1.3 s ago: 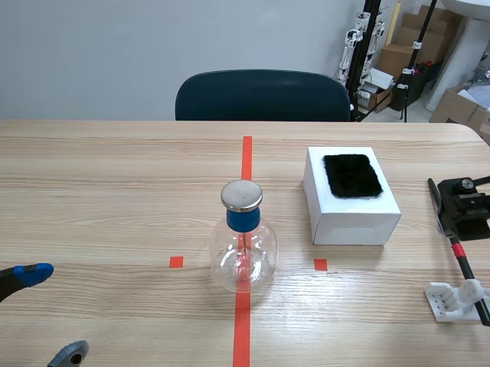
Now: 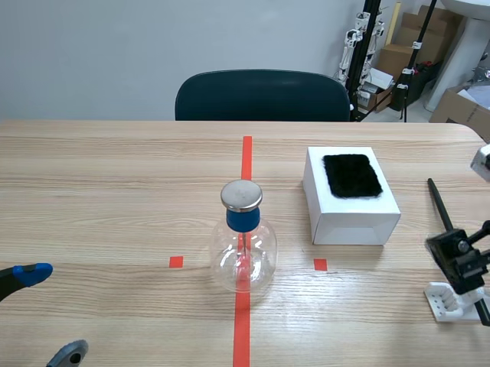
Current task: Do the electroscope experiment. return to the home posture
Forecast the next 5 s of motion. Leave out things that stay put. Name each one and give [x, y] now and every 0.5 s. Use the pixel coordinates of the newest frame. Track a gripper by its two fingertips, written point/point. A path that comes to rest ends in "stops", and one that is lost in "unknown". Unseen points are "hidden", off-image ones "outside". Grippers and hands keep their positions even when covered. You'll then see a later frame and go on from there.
robot's left gripper: [51, 273]/[80, 344] outside outside outside/[47, 316] outside/[51, 345] stops
robot's right gripper: [430, 243]/outside [390, 241]/[441, 187] [360, 282]/[404, 207] [360, 309]/[402, 219] [369, 279]/[417, 195] [369, 270]/[423, 191] stops

